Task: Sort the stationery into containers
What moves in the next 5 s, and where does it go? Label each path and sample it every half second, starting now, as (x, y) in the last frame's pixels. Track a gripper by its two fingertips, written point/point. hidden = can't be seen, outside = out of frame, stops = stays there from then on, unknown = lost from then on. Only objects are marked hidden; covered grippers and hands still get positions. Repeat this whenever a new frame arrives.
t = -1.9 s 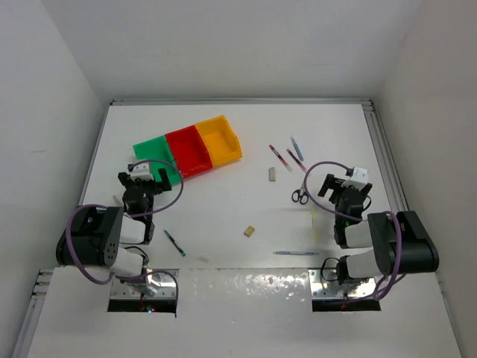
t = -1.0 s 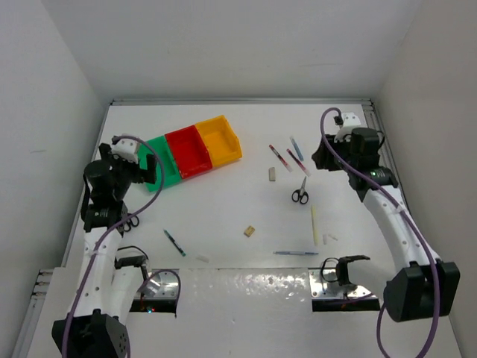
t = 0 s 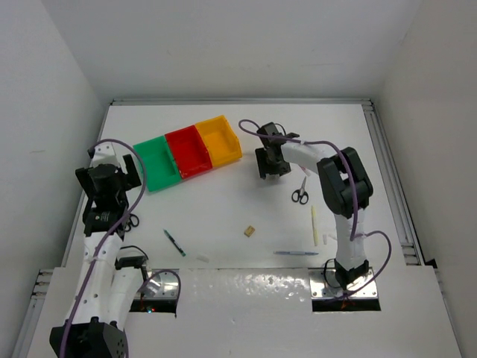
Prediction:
grey eraser: (272, 174) hidden hidden hidden hidden hidden (215, 145) stops
tan eraser: (250, 231) (250, 231) (250, 231) (250, 231) (250, 231) (250, 231) (250, 231) (250, 231) (250, 231) (247, 225) (244, 222)
robot's left gripper: (96, 179)/(127, 170) (98, 183)/(128, 172) (97, 183)/(127, 172) (98, 185)/(128, 174) (98, 184)/(127, 172) (98, 182)/(127, 171) (101, 180)/(130, 169) (114, 178)/(143, 170) (119, 180)/(148, 174) (117, 183)/(146, 176) (113, 186)/(142, 178)
robot's right gripper: (266, 177)/(280, 174) (268, 172)/(270, 171) (215, 116)/(217, 115) (221, 140)/(222, 139) (218, 142)/(224, 140) (213, 145)/(226, 139) (242, 216)/(262, 206) (245, 208)/(264, 214) (247, 222)/(264, 230) (250, 229)/(252, 230) (213, 172)/(216, 172)

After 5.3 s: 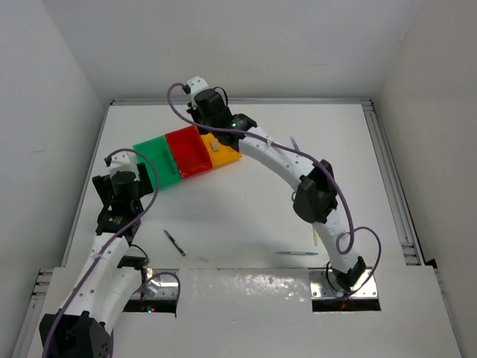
large black-handled scissors: hidden hidden hidden hidden (125, 214) (125, 214) (125, 215) (124, 217) (112, 194) (116, 155) (149, 152)
robot's left gripper: (109, 187)/(138, 178) (109, 187)/(138, 179) (109, 187)/(138, 179) (108, 186)/(137, 178) (104, 172)/(135, 173) (103, 209)/(117, 209) (111, 229)/(123, 227) (119, 230)/(120, 230) (98, 210)/(99, 209) (123, 163)/(124, 163) (148, 165)/(149, 164)
robot's right gripper: (198, 121)/(201, 120) (211, 126)/(213, 124) (221, 132)/(223, 131) (219, 138)/(226, 133) (218, 128)/(232, 121) (224, 127)/(241, 122) (236, 137)/(251, 132) (255, 141)/(271, 136) (268, 141)/(284, 137) (277, 156)/(293, 154) (284, 161)/(300, 159)

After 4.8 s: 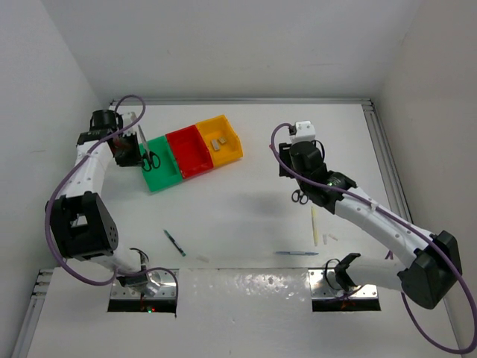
large black-handled scissors: (148, 151) (152, 154) (156, 157) (160, 160) (160, 158) (157, 153) (159, 152) (159, 157) stops
robot's left gripper: (143, 164)/(144, 164) (151, 174)/(152, 174) (153, 175)/(154, 175) (154, 171)/(156, 170) (154, 168)/(155, 168) (154, 165)/(155, 164) (155, 164)/(156, 164) (151, 168)/(158, 166) (150, 152)/(159, 149) (148, 129)/(158, 127) (133, 142)/(142, 140)
robot's right gripper: (283, 159)/(298, 157) (285, 160)/(301, 159) (287, 164)/(302, 163) (289, 168)/(304, 166) (290, 169)/(305, 168) (290, 171)/(305, 169) (290, 173)/(305, 171) (290, 173)/(306, 171) (290, 175)/(307, 173) (310, 179)/(318, 181) (310, 193)/(319, 194)

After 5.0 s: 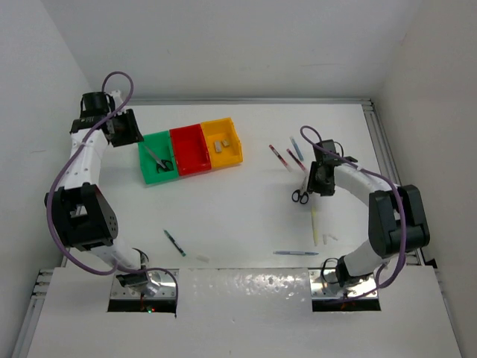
small black-handled scissors: (301, 192) (301, 192) (304, 186) (280, 162) (237, 148) (219, 146) (209, 151) (190, 155) (172, 159) (162, 161) (162, 161)
robot's left gripper: (133, 141)/(143, 139) (126, 145)/(135, 142) (130, 145)/(139, 143) (196, 140)/(203, 143) (212, 145)/(219, 148) (215, 149)/(217, 149) (180, 154)/(182, 154) (153, 161)/(155, 161) (154, 163)/(163, 162) (152, 147)/(163, 146) (135, 152)/(147, 150)
robot's right gripper: (311, 193)/(320, 194) (306, 196)/(312, 197) (311, 196)/(312, 196) (274, 154)/(275, 154) (232, 148)/(232, 148) (229, 148)/(230, 148) (216, 154)/(229, 152) (225, 156)/(238, 154) (233, 158)/(248, 155) (253, 182)/(270, 178) (222, 240)/(230, 224)

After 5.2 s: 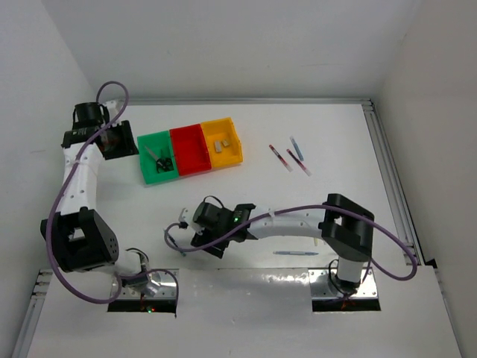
green pen: (174, 243) (174, 243) (174, 243) (174, 243) (174, 243) (174, 243) (174, 243) (174, 243) (184, 219) (195, 192) hidden
robot's left gripper: (126, 154)/(138, 152) (115, 165)/(127, 161) (111, 168)/(123, 165) (127, 182)/(138, 178) (172, 236)/(184, 230) (173, 241)/(185, 236) (170, 244)/(186, 235) (171, 245)/(179, 240) (177, 244)/(178, 243) (200, 183)/(201, 184) (182, 171)/(183, 172)
robot's right gripper: (211, 252)/(217, 235) (204, 267)/(207, 254) (207, 256)/(207, 255) (242, 232)/(242, 231) (249, 228)/(250, 227) (253, 226)/(253, 225) (258, 225)/(258, 224) (265, 219)/(266, 218) (267, 213)/(268, 212) (275, 195)/(276, 194) (284, 209)/(284, 208)

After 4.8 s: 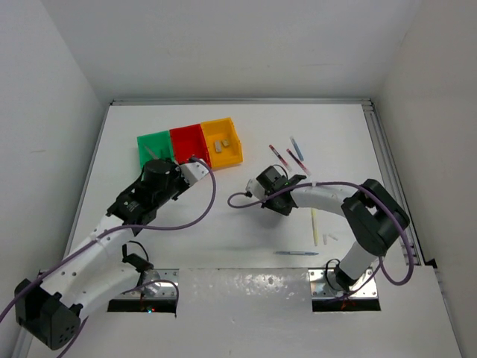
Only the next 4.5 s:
clear pen cap: hidden hidden hidden (277, 206) (277, 206) (277, 206) hidden hidden (243, 131) hidden
robot's left gripper: (183, 173)/(184, 175) (181, 171)/(182, 172) (182, 171)/(183, 172) (175, 166)/(176, 167) (173, 165)/(175, 166) (173, 166)/(175, 167) (174, 167)/(175, 168) (192, 169)/(193, 171) (215, 170)/(216, 171) (224, 165)/(225, 166)
robot's right gripper: (284, 208)/(284, 207) (279, 211)/(279, 199) (273, 174)/(292, 166) (277, 197)/(281, 205) (276, 205)/(279, 212) (277, 203)/(280, 211) (280, 204)/(280, 205) (271, 175)/(272, 175) (237, 118)/(238, 117) (222, 115)/(223, 115)

